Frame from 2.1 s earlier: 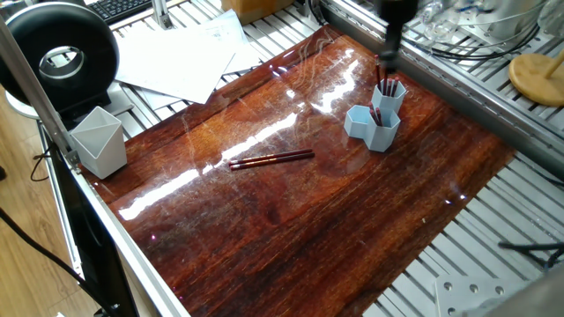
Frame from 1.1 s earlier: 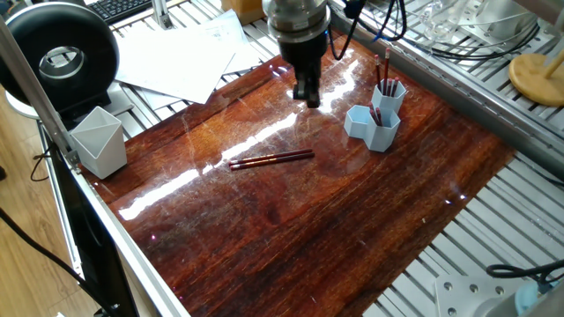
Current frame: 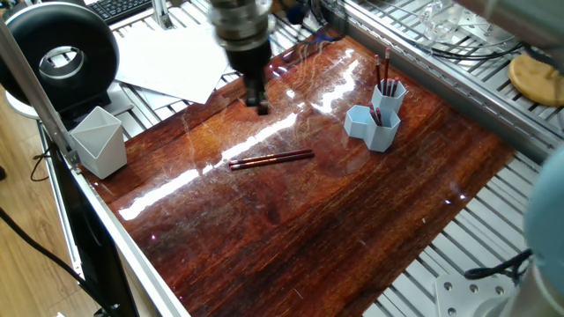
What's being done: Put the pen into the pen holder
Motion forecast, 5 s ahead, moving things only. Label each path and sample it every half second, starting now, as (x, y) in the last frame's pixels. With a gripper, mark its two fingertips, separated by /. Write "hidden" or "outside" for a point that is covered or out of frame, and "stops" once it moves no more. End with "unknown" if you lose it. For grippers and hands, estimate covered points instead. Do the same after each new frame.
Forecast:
gripper: (268, 112)/(268, 111) (254, 114)/(254, 114) (267, 118)/(267, 118) (246, 142)/(246, 142) (239, 149)/(239, 149) (234, 148)/(234, 147) (237, 151)/(237, 151) (241, 154)/(241, 154) (241, 158)/(241, 158) (236, 139)/(235, 138) (236, 130)/(236, 130)

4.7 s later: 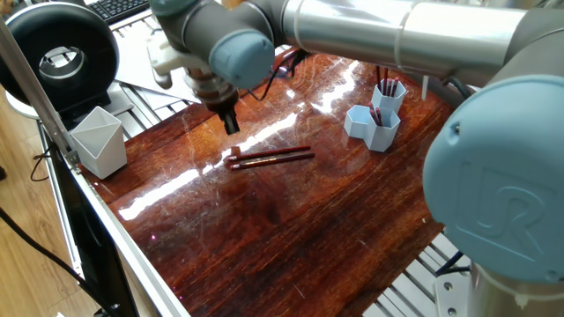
gripper: (235, 128)/(235, 127) (239, 137)/(238, 136) (251, 148)/(249, 138) (245, 147)/(242, 130) (250, 143)/(244, 120) (256, 153)/(249, 124) (258, 155)/(251, 126) (257, 156)/(252, 132) (258, 152)/(254, 131) (257, 153)/(253, 134) (256, 156)/(253, 139)

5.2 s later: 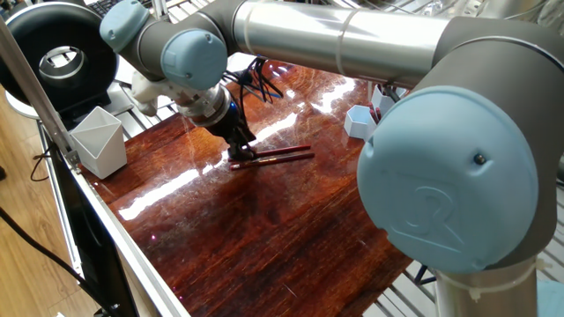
dark red pencil: (269, 153) (269, 153) (269, 153) (269, 153) (269, 153) (261, 143) (261, 111) (278, 87) (264, 88) (261, 90) (279, 82)
gripper: (256, 157)/(253, 140) (255, 158)/(253, 141) (255, 159)/(252, 142) (254, 162)/(253, 146) (253, 161)/(252, 152) (247, 146)/(247, 145) (250, 117)/(250, 117) (262, 90)/(262, 90) (252, 87)/(252, 86) (238, 94)/(238, 94) (267, 78)/(267, 77)

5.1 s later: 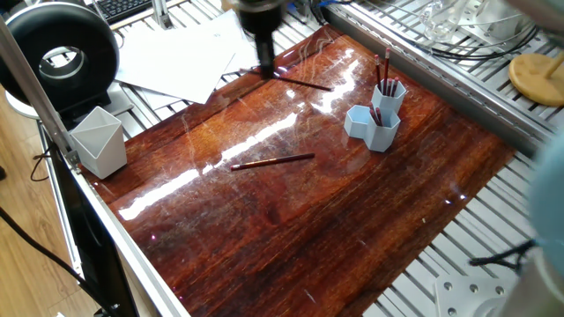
dark red pencil: (285, 79) (295, 83) (303, 80) (308, 78) (327, 67) (337, 54) (344, 52) (360, 49) (379, 43) (398, 40) (395, 43)
gripper: (272, 77)/(272, 76) (281, 82)/(281, 82) (288, 76)/(288, 76) (290, 80)/(290, 79) (311, 60)/(311, 60) (327, 46)/(327, 46) (333, 45)/(333, 44) (345, 44)/(345, 44) (361, 38)/(361, 38) (382, 29)/(382, 28) (383, 31)/(383, 31)

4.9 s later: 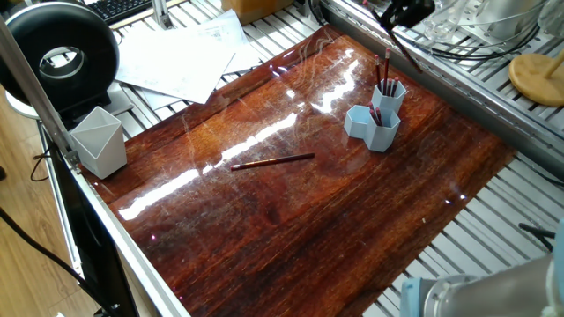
dark red pencil: (397, 42) (384, 47) (378, 57) (371, 66) (370, 69) (369, 72) (369, 75) (370, 75) (375, 74) (375, 82) (378, 94)
gripper: (383, 29)/(383, 28) (378, 40)/(378, 39) (370, 49)/(370, 49) (365, 56)/(365, 56) (363, 61)/(363, 61) (363, 66)/(363, 65) (364, 68)/(364, 67) (366, 67)/(366, 67) (369, 66)/(369, 66) (370, 74)/(370, 73) (371, 84)/(371, 83)

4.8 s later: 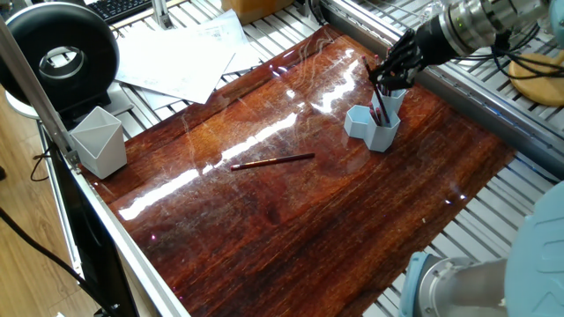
dark red pencil: (376, 91) (380, 99) (378, 107) stops
gripper: (370, 79)/(371, 79) (373, 90)/(374, 87) (381, 104)/(383, 92) (391, 107)/(394, 97) (390, 93)/(392, 84) (381, 81)/(384, 74) (376, 74)/(380, 60) (381, 87)/(385, 66) (396, 91)/(399, 73) (442, 89)/(443, 75) (483, 93)/(483, 92)

